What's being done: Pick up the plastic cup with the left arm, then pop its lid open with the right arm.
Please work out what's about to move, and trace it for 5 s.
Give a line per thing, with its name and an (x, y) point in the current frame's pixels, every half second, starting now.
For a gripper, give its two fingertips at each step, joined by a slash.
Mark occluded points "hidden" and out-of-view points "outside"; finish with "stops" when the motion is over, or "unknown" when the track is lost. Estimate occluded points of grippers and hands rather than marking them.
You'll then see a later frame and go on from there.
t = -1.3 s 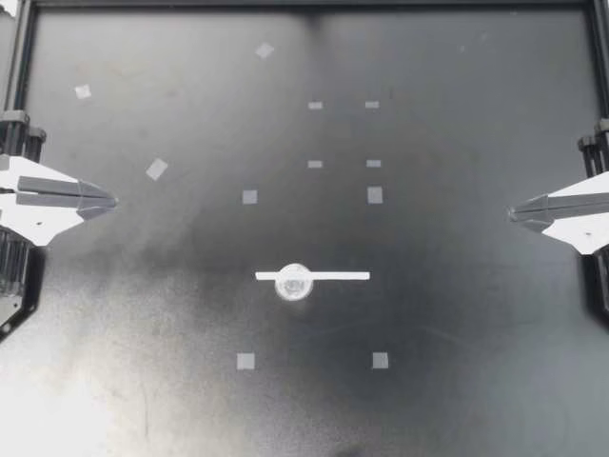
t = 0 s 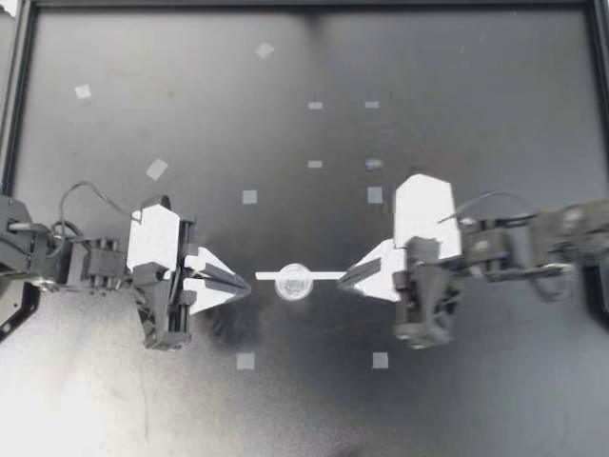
clear plastic cup: (294, 282) (294, 282) (294, 282) (294, 282) (294, 282) (295, 285) (295, 288) (295, 288) (297, 285) (300, 281) (305, 268)
clear round plastic lid: (294, 283) (294, 283) (294, 283) (294, 283) (294, 283) (298, 286) (303, 289) (303, 289) (305, 285) (307, 281) (312, 268)
robot's left gripper: (242, 285)/(242, 294) (247, 276)/(246, 318) (264, 278)/(263, 323) (275, 272)/(276, 319) (280, 267)/(281, 317) (287, 266)/(289, 316) (287, 266)/(289, 316) (286, 268)/(288, 311) (284, 274)/(285, 303) (283, 281)/(283, 296) (299, 256)/(300, 272)
robot's right gripper: (351, 279)/(351, 279) (316, 290)/(316, 290) (312, 283)/(312, 283) (310, 283)/(310, 283) (306, 283)/(306, 283) (306, 281)/(306, 281) (314, 284)/(314, 284) (314, 283)/(314, 283) (317, 284)/(317, 284) (325, 281)/(325, 281) (361, 263)/(361, 261)

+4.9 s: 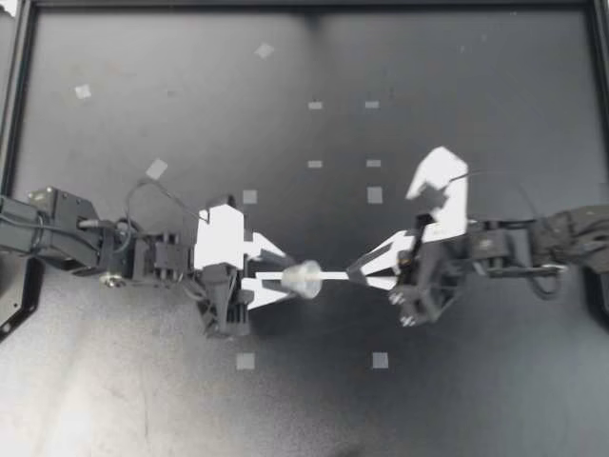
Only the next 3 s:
clear plastic cup: (302, 279) (321, 223) (319, 224) stops
clear round plastic lid: (308, 279) (327, 222) (333, 248) (339, 274) (344, 294) stops
robot's left gripper: (291, 271)/(291, 287) (310, 217)/(313, 235) (307, 216)/(309, 235) (306, 219)/(309, 237) stops
robot's right gripper: (356, 268)/(356, 268) (356, 257)/(357, 245) (345, 247)/(347, 237) (363, 231)/(350, 220) (411, 230)/(403, 172) (391, 256)/(392, 187) (391, 255)/(392, 185)

